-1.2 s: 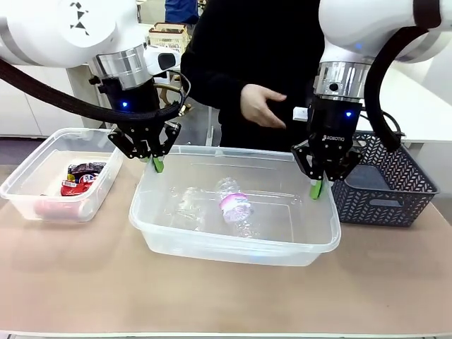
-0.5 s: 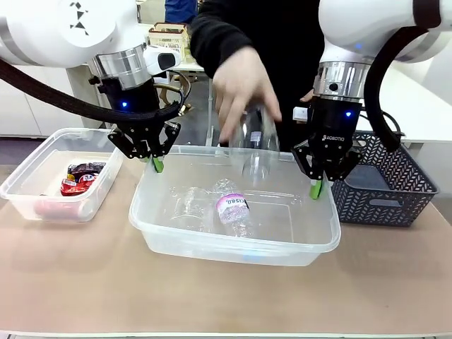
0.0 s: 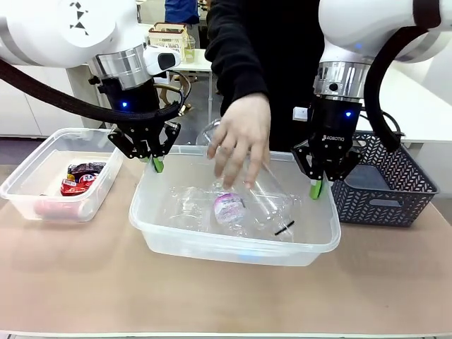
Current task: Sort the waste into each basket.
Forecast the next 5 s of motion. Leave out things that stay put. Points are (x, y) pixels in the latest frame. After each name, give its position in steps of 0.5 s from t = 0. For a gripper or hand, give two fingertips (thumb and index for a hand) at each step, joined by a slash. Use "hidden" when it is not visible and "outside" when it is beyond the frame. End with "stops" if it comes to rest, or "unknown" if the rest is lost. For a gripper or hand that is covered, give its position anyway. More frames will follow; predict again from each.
large clear plastic bin: (235, 205) (235, 205) (235, 205) (235, 205) (232, 188) (229, 171) (225, 155) stops
small bottle with pink label: (232, 214) (226, 214) (221, 214) (216, 214) (214, 196) (212, 178) (210, 160) (210, 161) (212, 162) (214, 162) (215, 161)
clear plastic cup: (189, 210) (185, 210) (181, 210) (177, 210) (178, 193) (179, 175) (180, 158) (180, 159) (181, 160) (184, 160) (185, 160)
large clear plastic bottle: (249, 179) (251, 185) (253, 192) (254, 198) (250, 183) (246, 167) (242, 151) stops
hand on the left: (267, 162)/(249, 187) (234, 148)/(230, 173) (202, 135)/(210, 158) (169, 121)/(191, 143) (172, 117)/(192, 143) (175, 112)/(193, 142) (177, 107)/(194, 141) (177, 108)/(194, 142) (178, 108)/(196, 143) (180, 109)/(200, 142) (182, 110)/(201, 142)
hand on the right: outside outside outside (285, 113)/(270, 149) (278, 113)/(266, 148) (271, 113)/(262, 148) (263, 114)/(257, 147) stops
robot's left gripper: (159, 169)/(156, 169) (159, 169)/(156, 169) (159, 169)/(156, 169) (159, 169)/(156, 169) (156, 148)/(154, 148) (160, 129)/(158, 129) (161, 128)/(159, 128) (161, 128)/(158, 128) (173, 123)/(147, 123) (162, 111)/(126, 111) (151, 121)/(118, 118)
robot's right gripper: (318, 198)/(316, 198) (318, 198)/(316, 198) (318, 198)/(316, 198) (318, 198)/(316, 198) (301, 167)/(299, 166) (286, 155)/(284, 154) (290, 151)/(288, 151) (289, 152)/(287, 151) (301, 143)/(277, 140) (312, 132)/(284, 120) (326, 139)/(296, 123)

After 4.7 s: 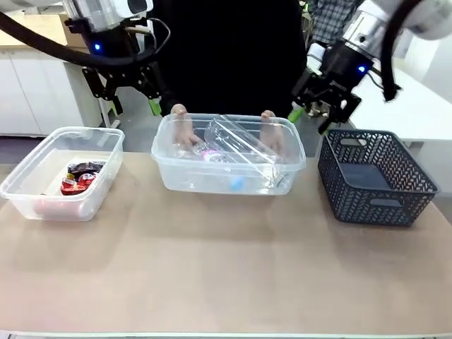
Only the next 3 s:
large clear plastic bin: (229, 153) (227, 154) (227, 154) (226, 154) (213, 157) (181, 166) (150, 174)
small bottle with pink label: (215, 161) (215, 161) (214, 161) (214, 161) (203, 163) (174, 169) (146, 174)
clear plastic cup: (186, 160) (185, 160) (185, 160) (186, 160) (180, 160) (166, 160) (151, 161)
large clear plastic bottle: (244, 150) (243, 151) (243, 151) (243, 152) (228, 156) (190, 167) (153, 178)
hand on the left: (182, 109)/(201, 141) (182, 110)/(201, 142) (182, 110)/(202, 142) (182, 110)/(202, 142) (180, 113)/(196, 141) (174, 121)/(180, 140) (169, 129)/(165, 139)
hand on the right: (266, 114)/(260, 147) (265, 116)/(259, 148) (265, 116)/(259, 148) (265, 117)/(259, 148) (262, 121)/(257, 148) (257, 129)/(253, 146) (251, 138)/(249, 145)
robot's left gripper: (156, 115)/(122, 114) (152, 121)/(119, 118) (152, 119)/(119, 117) (147, 99)/(114, 97) (37, 48)/(42, 78) (52, 51)/(53, 79) (47, 50)/(47, 78)
robot's right gripper: (319, 135)/(292, 122) (326, 139)/(296, 124) (326, 139)/(296, 124) (344, 131)/(319, 108) (427, 105)/(439, 47) stops

